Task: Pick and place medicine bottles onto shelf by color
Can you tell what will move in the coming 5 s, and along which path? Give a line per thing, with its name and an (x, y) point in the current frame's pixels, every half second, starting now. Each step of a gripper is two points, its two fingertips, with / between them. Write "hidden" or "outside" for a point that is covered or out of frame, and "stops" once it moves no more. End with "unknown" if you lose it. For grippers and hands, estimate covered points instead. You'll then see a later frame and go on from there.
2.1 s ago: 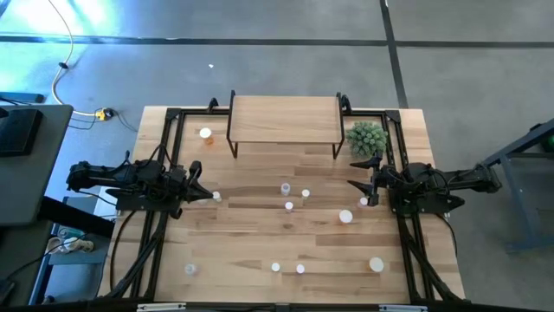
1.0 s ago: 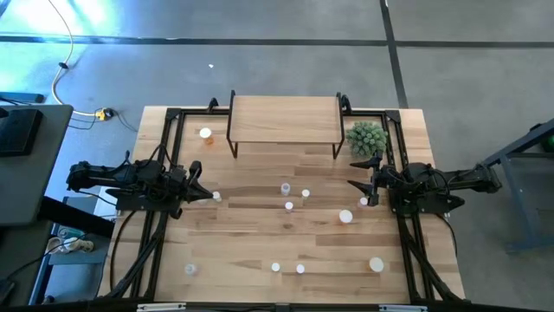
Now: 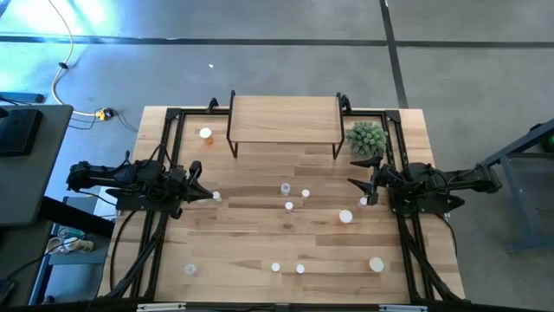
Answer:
robot's right gripper: (347, 178)/(349, 163) (348, 177)/(349, 164) (348, 175)/(349, 163) (364, 158)/(365, 145) (346, 162)/(350, 148) (324, 184)/(327, 170) (311, 191)/(314, 177) (305, 195)/(308, 182) (302, 199)/(305, 186) (302, 197)/(304, 190) (302, 197)/(303, 192)

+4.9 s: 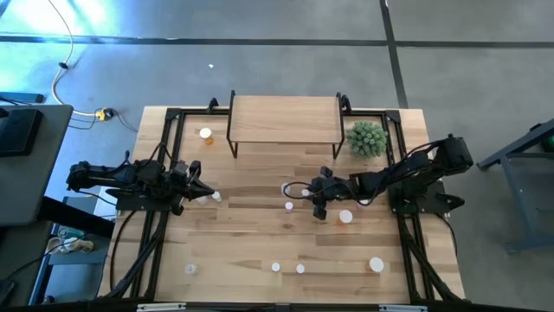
small yellowish bottle with white cap: (306, 195) (299, 182) (306, 155) (313, 129) (319, 102) stops
robot's right gripper: (302, 197)/(303, 192) (296, 183)/(297, 177) (306, 120)/(310, 115) (323, 94)/(328, 91) (316, 103)/(321, 100) (317, 106)/(322, 103) (317, 106)/(322, 103) (315, 106)/(323, 101) (314, 101)/(322, 96) (320, 102)/(328, 96) (327, 125)/(335, 117)

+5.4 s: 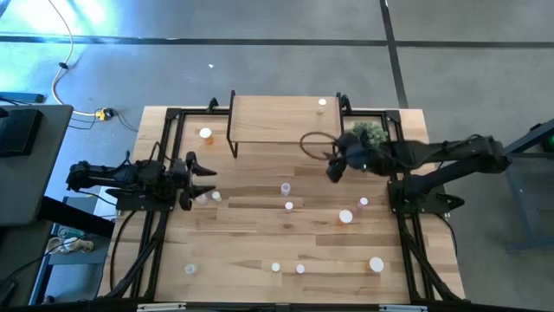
robot's left gripper: (217, 174)/(216, 187) (212, 162)/(213, 174) (203, 172)/(206, 184) (196, 179)/(201, 190) (195, 186)/(203, 195) (195, 190)/(202, 200) (195, 192)/(203, 202) (197, 195)/(201, 201) (197, 190)/(201, 196) (201, 166)/(205, 172) (208, 121)/(213, 127)
robot's right gripper: (322, 153)/(329, 145) (317, 164)/(324, 155) (316, 164)/(322, 156) stops

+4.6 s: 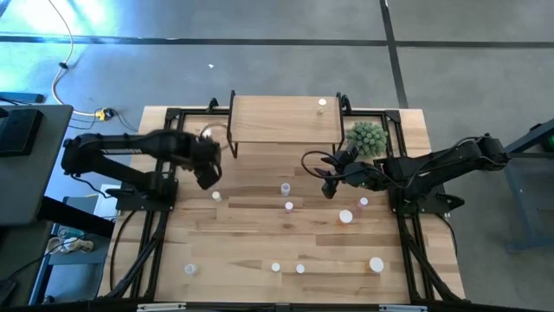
robot's left gripper: (203, 159)/(207, 165) (210, 112)/(215, 118) (233, 99)/(238, 104) (240, 106)/(244, 110) (241, 107)/(246, 111) (242, 103)/(250, 111) (238, 93)/(245, 102) (247, 108)/(252, 118) (252, 139)/(255, 149) (255, 166)/(256, 177) (256, 175)/(256, 186)
robot's right gripper: (315, 168)/(320, 160) (315, 168)/(320, 160) (315, 169)/(321, 161) (315, 169)/(321, 161) (315, 169)/(321, 161) (315, 169)/(321, 161) (316, 169)/(321, 161) (315, 173)/(321, 164) (315, 179)/(320, 170) (306, 189)/(309, 180) (294, 200)/(296, 189)

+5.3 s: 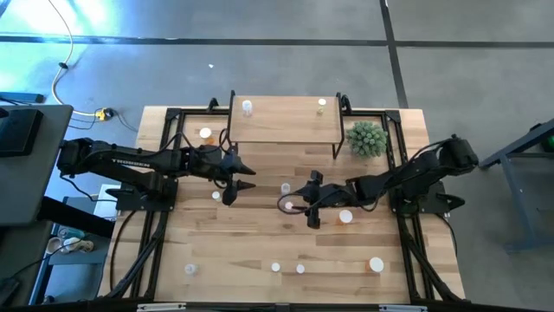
small pink bottle with white cap: (289, 207) (289, 207) (289, 207) (289, 207) (287, 206) (284, 205) (281, 155) (290, 108) (301, 102) (299, 107) (299, 108)
robot's right gripper: (292, 207)/(293, 194) (287, 207)/(288, 195) (286, 211)/(287, 199) (286, 212)/(287, 202) (287, 210)/(287, 204) (284, 209)/(284, 203) (277, 155)/(279, 149) (286, 105)/(290, 100) (300, 102)/(304, 99) (295, 109)/(299, 106) (296, 110)/(301, 106)

